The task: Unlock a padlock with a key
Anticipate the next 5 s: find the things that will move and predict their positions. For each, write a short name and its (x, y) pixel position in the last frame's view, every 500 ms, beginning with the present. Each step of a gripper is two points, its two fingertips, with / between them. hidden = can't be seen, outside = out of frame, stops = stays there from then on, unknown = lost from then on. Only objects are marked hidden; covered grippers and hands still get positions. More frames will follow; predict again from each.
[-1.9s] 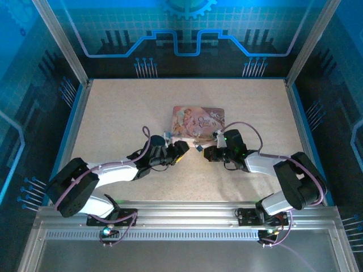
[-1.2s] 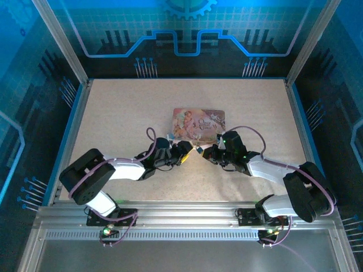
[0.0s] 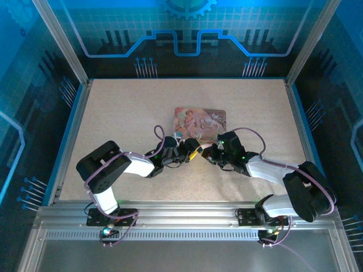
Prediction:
robot's right gripper: (202, 153)/(202, 153) (201, 153)/(201, 153) (201, 152)/(201, 153) (201, 152)/(201, 152) (200, 151)/(202, 153) (208, 147)/(216, 151) (215, 138)/(233, 131) (214, 151)/(229, 133) (213, 162)/(221, 139) (208, 163)/(211, 146) (203, 155)/(205, 147)

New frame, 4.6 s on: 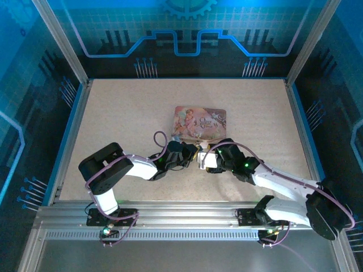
robot's left gripper: (197, 147)/(197, 147) (197, 147)/(197, 146) (197, 147)/(197, 146) (197, 147)/(197, 146) (196, 146)/(196, 146) (197, 146)/(197, 145) (196, 146)/(196, 143) (190, 147)/(192, 140) (174, 145)/(179, 136) (166, 146)/(172, 138) (161, 146)/(170, 137)
robot's right gripper: (207, 161)/(209, 147) (203, 154)/(205, 147) (203, 153)/(204, 147) (202, 151)/(203, 148) (202, 149)/(202, 149) (202, 149)/(202, 149) (200, 148)/(200, 148) (199, 150)/(199, 150) (203, 151)/(203, 151) (205, 157)/(206, 157) (203, 156)/(207, 156)

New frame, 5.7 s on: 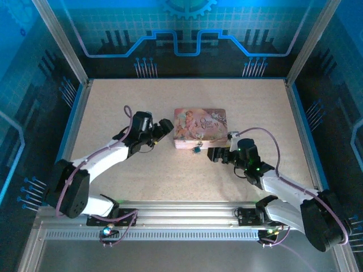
pink illustrated tin box: (200, 129) (199, 128) (196, 126) (192, 125) stops
robot's left gripper: (158, 135)/(170, 125) (168, 132)/(178, 125) (168, 135)/(177, 130) (163, 139)/(173, 132) (146, 132)/(158, 126) (142, 136)/(154, 130) (140, 137)/(152, 131) stops
robot's right gripper: (210, 147)/(225, 147) (215, 141)/(228, 145) (209, 132)/(221, 136) (210, 129)/(221, 131) (208, 140)/(216, 139) (198, 146)/(205, 144) (195, 142)/(201, 141) (194, 141)/(198, 140) (194, 142)/(198, 141) stops

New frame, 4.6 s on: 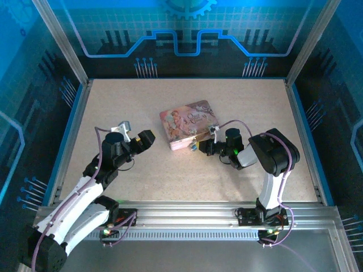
small metal key: (192, 150) (194, 150) (194, 148) (196, 149) (197, 149) (197, 149) (198, 149) (200, 149) stops
robot's left gripper: (139, 139)/(150, 132) (138, 139)/(150, 132) (138, 140)/(150, 133) (142, 142)/(154, 136) (172, 123)/(184, 118) (183, 125)/(195, 121) stops
robot's right gripper: (196, 143)/(197, 142) (198, 142)/(198, 142) (199, 140)/(199, 140) (202, 141)/(202, 141) (203, 141)/(203, 141) (202, 141)/(202, 141) (202, 141)/(202, 141) (205, 137)/(205, 137) (204, 136)/(207, 137) (200, 139)/(204, 138) (198, 137)/(202, 137)

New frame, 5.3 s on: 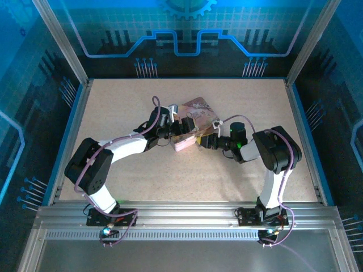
small blue padlock: (199, 142) (197, 143) (197, 144) (198, 143) (199, 142) (200, 140) (201, 139) (207, 140) (213, 141) (216, 150) (218, 164)
small metal key: (200, 147) (195, 148) (194, 149) (195, 148) (196, 147) (197, 145) (199, 144) (204, 146) (210, 147) (214, 156) (216, 170)
robot's left gripper: (181, 126)/(193, 123) (181, 126)/(193, 123) (181, 126)/(193, 123) (180, 127)/(192, 124) (180, 128)/(192, 125) (181, 129)/(193, 126) (181, 130)/(193, 127) (181, 130)/(193, 127) (171, 133)/(186, 129) (142, 131)/(158, 125) (136, 129)/(152, 123)
robot's right gripper: (198, 138)/(201, 137) (199, 138)/(200, 138) (200, 139)/(200, 139) (202, 137)/(202, 137) (203, 136)/(203, 136) (204, 134)/(204, 134) (205, 133)/(205, 133) (209, 129)/(210, 129) (215, 129)/(215, 129) (223, 149)/(223, 149) (222, 163)/(222, 163)

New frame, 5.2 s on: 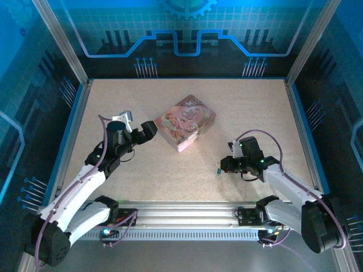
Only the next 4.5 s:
small blue padlock: (219, 170) (214, 172) (211, 171) stops
small metal key: (217, 176) (214, 178) (211, 177) stops
robot's left gripper: (136, 130)/(152, 123) (135, 130)/(151, 123) (135, 130)/(151, 124) (135, 131)/(151, 124) (135, 131)/(151, 125) (132, 132)/(148, 125) (130, 132)/(146, 125) stops
robot's right gripper: (221, 164)/(221, 164) (215, 165)/(215, 165) (209, 165)/(209, 165) (208, 164)/(208, 164) (208, 164)/(211, 164) (214, 154)/(220, 154) (229, 144)/(241, 143) (230, 140)/(249, 137) (235, 140)/(255, 138) (234, 132)/(254, 130)

